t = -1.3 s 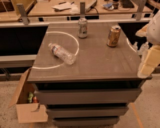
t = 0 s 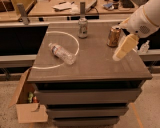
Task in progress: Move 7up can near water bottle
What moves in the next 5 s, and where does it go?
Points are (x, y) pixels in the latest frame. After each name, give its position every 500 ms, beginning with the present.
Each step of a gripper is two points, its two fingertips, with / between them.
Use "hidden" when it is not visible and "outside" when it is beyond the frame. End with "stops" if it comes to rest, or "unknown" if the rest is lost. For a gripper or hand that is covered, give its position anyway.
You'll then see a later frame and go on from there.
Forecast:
robot gripper: (115, 59)/(120, 25) (105, 48)/(111, 21) (95, 39)/(104, 18) (89, 33)/(100, 16) (88, 34)/(100, 16) (87, 34)/(97, 19) (83, 35)/(92, 21) (80, 35)/(88, 22) (77, 33)/(83, 23) (76, 32)/(79, 25) (77, 32)/(80, 25)

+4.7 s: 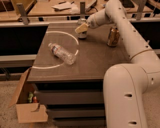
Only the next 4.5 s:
silver 7up can: (82, 29) (83, 31) (80, 35) (78, 37) (77, 38) (76, 40) (77, 42) (77, 44) (79, 43) (79, 44)
robot gripper: (76, 32)/(79, 25) (76, 33)/(79, 26) (74, 37)/(76, 29) (73, 40)/(75, 30) (72, 42)/(74, 31) (71, 45)/(74, 33) (71, 47)/(74, 35) (72, 49)/(75, 36) (78, 55)/(83, 31) (83, 55)/(90, 31)

